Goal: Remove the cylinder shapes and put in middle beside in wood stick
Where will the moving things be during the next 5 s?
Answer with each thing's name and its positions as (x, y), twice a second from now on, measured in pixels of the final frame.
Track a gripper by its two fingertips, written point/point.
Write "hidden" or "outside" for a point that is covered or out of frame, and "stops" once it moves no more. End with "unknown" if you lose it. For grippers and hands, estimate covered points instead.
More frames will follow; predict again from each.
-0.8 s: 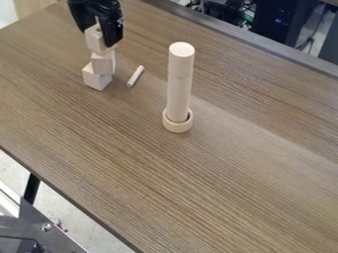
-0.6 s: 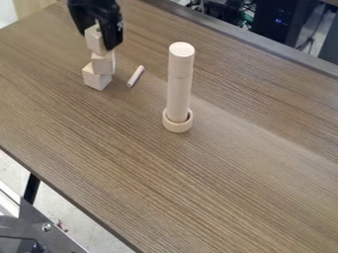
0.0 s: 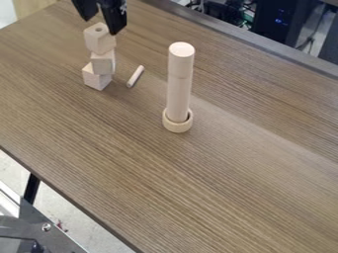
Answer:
short wooden cylinder: (181, 60) (181, 60) (181, 60) (181, 60) (181, 60) (181, 60) (181, 60) (181, 60) (181, 60) (184, 54) (182, 46)
black robot gripper: (90, 17)/(118, 31) (93, 3)/(120, 8) outside (139, 0)/(169, 3) (151, 2)/(180, 21) (161, 6)/(189, 35) (166, 16)/(193, 44) (171, 28)/(197, 54) (175, 36)/(199, 59) (180, 34)/(200, 53) (178, 28)/(197, 44)

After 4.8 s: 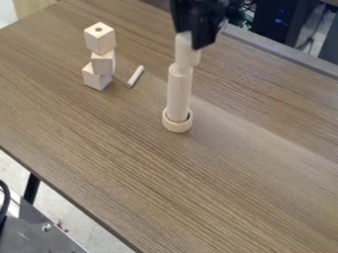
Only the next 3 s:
short wooden cylinder: (187, 49) (174, 43) (160, 37) (153, 43) (151, 56) (149, 70) (148, 78)
black robot gripper: (183, 30)/(203, 46) (169, 25)/(187, 40) (155, 21)/(172, 34) (148, 28)/(164, 40) (147, 41)/(161, 54) (145, 55)/(158, 68) (144, 63)/(157, 77)

